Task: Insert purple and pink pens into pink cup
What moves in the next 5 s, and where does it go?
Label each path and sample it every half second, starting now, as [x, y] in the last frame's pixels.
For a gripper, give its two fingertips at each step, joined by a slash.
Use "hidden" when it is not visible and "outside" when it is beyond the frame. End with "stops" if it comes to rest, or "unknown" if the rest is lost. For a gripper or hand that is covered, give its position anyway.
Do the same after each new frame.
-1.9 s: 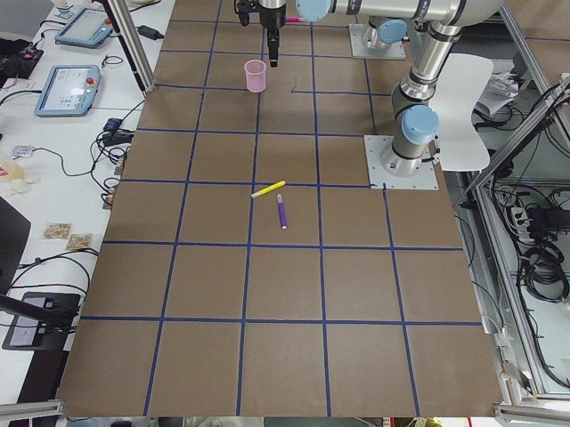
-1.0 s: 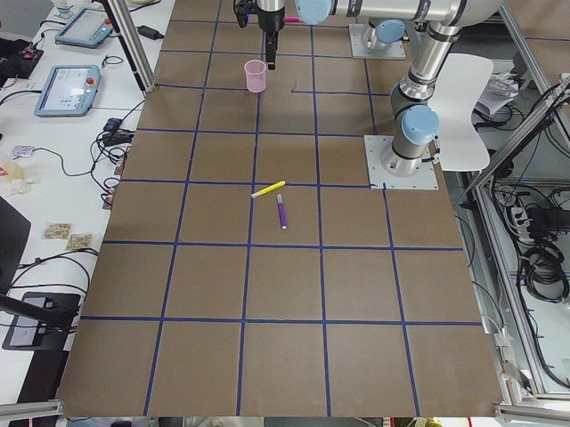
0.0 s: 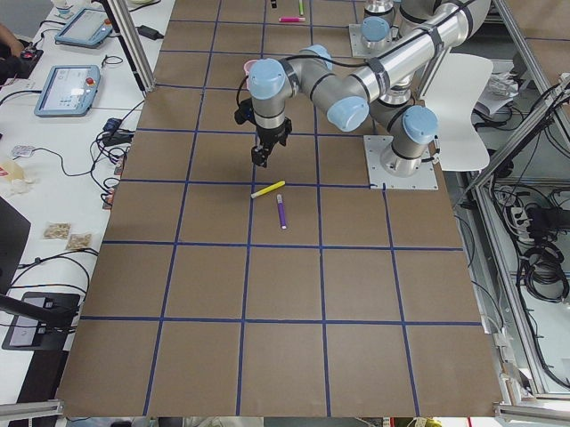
purple pen: [281, 212] hidden hidden hidden hidden hidden [258, 170] [255, 116] [255, 82] [256, 63] [256, 52]
pink pen: [291, 20] [291, 20] [291, 20] [291, 20] [291, 20] [289, 15] [283, 10] hidden hidden hidden [234, 17]
robot's left gripper: [266, 165]/[283, 145] [261, 196]/[284, 183] [269, 212]/[292, 206] [275, 219]/[290, 214] [281, 217]/[283, 217] [271, 212]/[273, 212] [260, 172]/[262, 170] [257, 115]/[259, 113] [262, 80]/[262, 78] [265, 57]/[264, 55] [264, 48]/[263, 46]
robot's right gripper: [275, 9]/outside [283, 22]/[280, 11] [285, 24]/[284, 15] [286, 24]/[285, 18] [286, 24]/[285, 20] [286, 22]/[285, 20] [275, 13]/[275, 11] [259, 6]/[258, 4] [252, 1]/outside [249, 7]/[249, 5] [233, 22]/[232, 21]

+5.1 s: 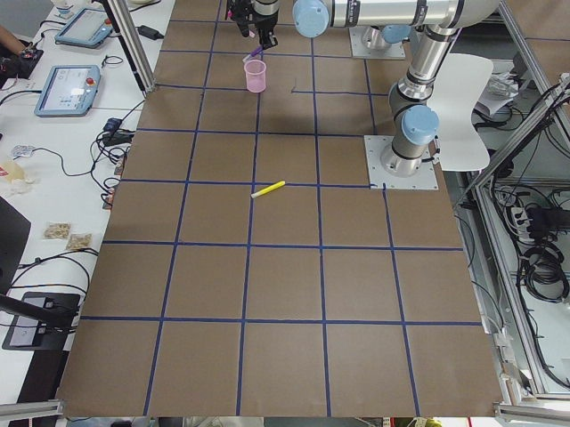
purple pen: [256, 52] [256, 52] [256, 52] [257, 51] [257, 48] hidden hidden hidden hidden [254, 77] [254, 77]
pink pen: [234, 17] [239, 34] [244, 51] [248, 63] [252, 71] stops
robot's left gripper: [264, 48]/[263, 47] [265, 49]/[264, 47] [265, 49]/[264, 48] [267, 49]/[266, 47] [265, 38]/[263, 37] [263, 43]/[261, 42] [262, 44]/[260, 43] [262, 46]/[260, 46] [268, 48]/[249, 40] [260, 47]/[242, 34] [269, 62]/[261, 41]
robot's right gripper: [230, 27]/[230, 25] [230, 43]/[230, 42] [237, 55]/[237, 53] [242, 61]/[242, 59] [237, 55]/[238, 50] [229, 32]/[233, 24] [248, 7]/outside outside stops

